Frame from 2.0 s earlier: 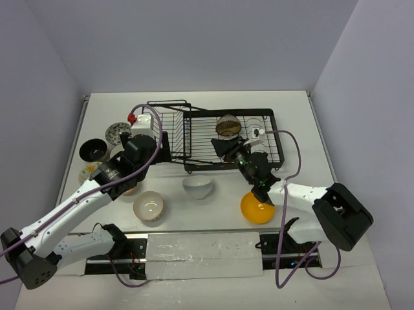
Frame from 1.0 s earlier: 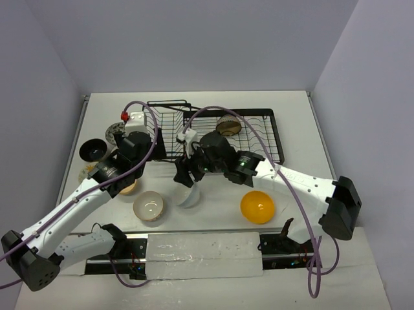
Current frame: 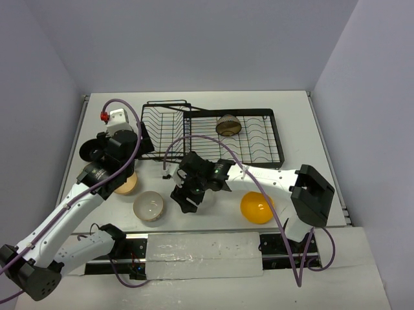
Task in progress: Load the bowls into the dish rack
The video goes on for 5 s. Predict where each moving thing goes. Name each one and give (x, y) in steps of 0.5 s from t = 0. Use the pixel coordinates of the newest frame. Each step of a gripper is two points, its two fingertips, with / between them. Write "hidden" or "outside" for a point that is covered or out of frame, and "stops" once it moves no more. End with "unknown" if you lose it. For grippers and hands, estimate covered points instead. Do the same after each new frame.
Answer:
plain white bowl: hidden hidden hidden hidden (201, 193) (218, 159) (234, 134) (253, 122) (256, 121) (255, 121) (254, 117)
robot's left gripper: (122, 142)/(147, 136) (123, 143)/(148, 136) (124, 143)/(149, 136) (125, 143)/(149, 136) (125, 143)/(150, 137) (126, 143)/(150, 137) (129, 143)/(154, 138) (132, 144)/(157, 140) (134, 144)/(159, 140) (135, 144)/(160, 141) (137, 146)/(162, 143)
robot's right gripper: (183, 212)/(188, 198) (188, 218)/(194, 205) (189, 214)/(192, 208) (191, 206)/(191, 206) (191, 205)/(191, 205) (204, 167)/(204, 167) (229, 128)/(229, 128) (251, 111)/(251, 111) (253, 118)/(253, 118) (255, 110)/(255, 110) (253, 107)/(253, 107)

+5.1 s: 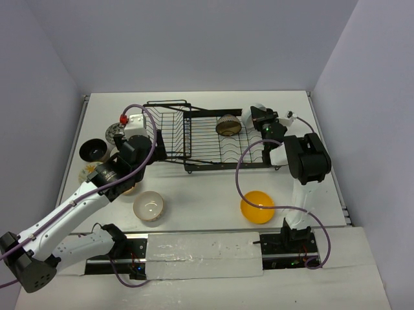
robot's left gripper: (137, 146)/(162, 143) (139, 147)/(164, 145) (141, 147)/(166, 145) (141, 147)/(166, 146) (142, 147)/(167, 146) (142, 147)/(167, 146) (142, 147)/(167, 146) (142, 147)/(167, 146) (140, 147)/(165, 145) (135, 145)/(160, 142) (121, 143)/(146, 136)
robot's right gripper: (253, 107)/(253, 107) (253, 104)/(253, 104) (253, 107)/(253, 107) (253, 109)/(254, 109) (253, 113)/(253, 114) (249, 117)/(251, 122) (247, 118)/(252, 128) (246, 117)/(251, 127) (246, 120)/(251, 130) (232, 123)/(240, 122) (183, 166)/(192, 154)

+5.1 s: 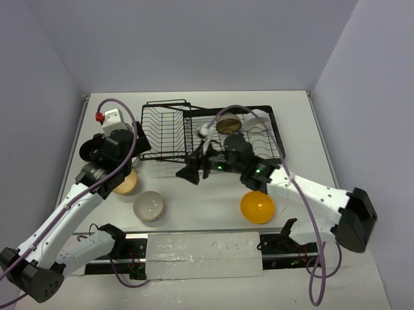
cream bowl with dark stripes: (149, 206) (149, 206) (149, 206) (149, 206) (149, 206) (149, 205) hidden (162, 202) (170, 204) (172, 200) (190, 177)
robot's left gripper: (119, 143)/(143, 135) (88, 146)/(110, 130) (84, 147)/(105, 130) (86, 146)/(108, 129) (88, 146)/(110, 129) (90, 145)/(111, 129) (91, 145)/(112, 129) (92, 144)/(114, 129) (94, 144)/(115, 129) stops
robot's right gripper: (176, 173)/(184, 160) (151, 206)/(155, 191) (148, 220)/(149, 206) (145, 223)/(147, 210) (148, 226)/(149, 213) (151, 220)/(153, 212) (150, 215)/(151, 211) (157, 216)/(157, 214) (163, 218)/(164, 217) (167, 214)/(167, 213) (182, 195)/(182, 193)

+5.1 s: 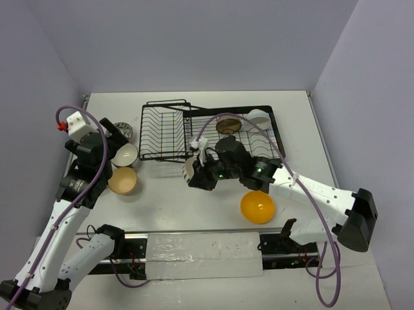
cream bowl with dark stripes: (195, 170) (216, 144) (238, 126) (234, 124) (231, 131) (228, 133) (227, 134) (227, 134) (229, 136) (228, 137) (224, 137)
robot's left gripper: (96, 142)/(118, 128) (100, 142)/(122, 129) (106, 142)/(129, 130) (113, 142)/(136, 131) (120, 143)/(144, 134) (123, 144)/(148, 135) stops
robot's right gripper: (188, 184)/(189, 183) (207, 150)/(208, 150) (229, 122)/(230, 122) (227, 118)/(228, 119) (225, 129)/(226, 130) (220, 127)/(221, 127) (219, 129)/(220, 129) (219, 129)/(220, 129) (221, 131)/(222, 132) (222, 135)/(224, 137) (223, 135)/(223, 135)

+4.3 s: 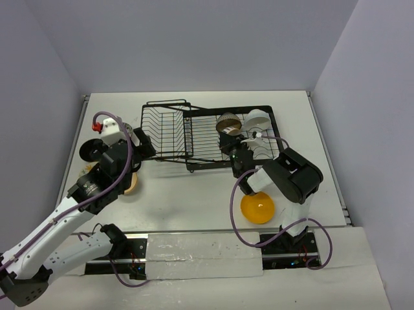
cream bowl with dark stripes: (230, 137) (226, 137) (221, 136) (216, 135) (211, 132) (204, 129) (204, 131) (207, 135) (208, 139) (206, 138) (203, 138)
robot's left gripper: (124, 144)/(149, 137) (122, 144)/(147, 137) (122, 145)/(147, 137) (122, 145)/(147, 137) (122, 145)/(147, 137) (121, 145)/(146, 137) (119, 144)/(144, 137) (119, 144)/(144, 137) (120, 144)/(145, 137) (118, 144)/(143, 136) (115, 144)/(140, 135)
robot's right gripper: (222, 132)/(223, 133) (222, 137)/(224, 138) (219, 134)/(219, 134) (206, 130)/(206, 130) (202, 128)/(202, 128) (193, 129)/(193, 129) (192, 134)/(193, 134) (194, 136)/(194, 136) (198, 144)/(198, 144) (194, 142)/(195, 142) (191, 147)/(196, 144)

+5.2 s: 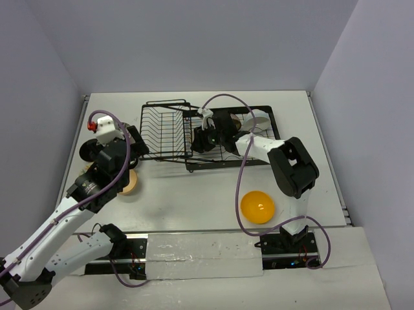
robot's right gripper: (191, 148)/(197, 145) (191, 149)/(198, 145) (193, 147)/(200, 142) (195, 141)/(203, 136) (207, 149)/(208, 148) (207, 152)/(207, 152) (205, 155)/(205, 155) (201, 153)/(201, 152) (199, 153)/(202, 152) (201, 153)/(205, 150) (201, 154)/(206, 152)

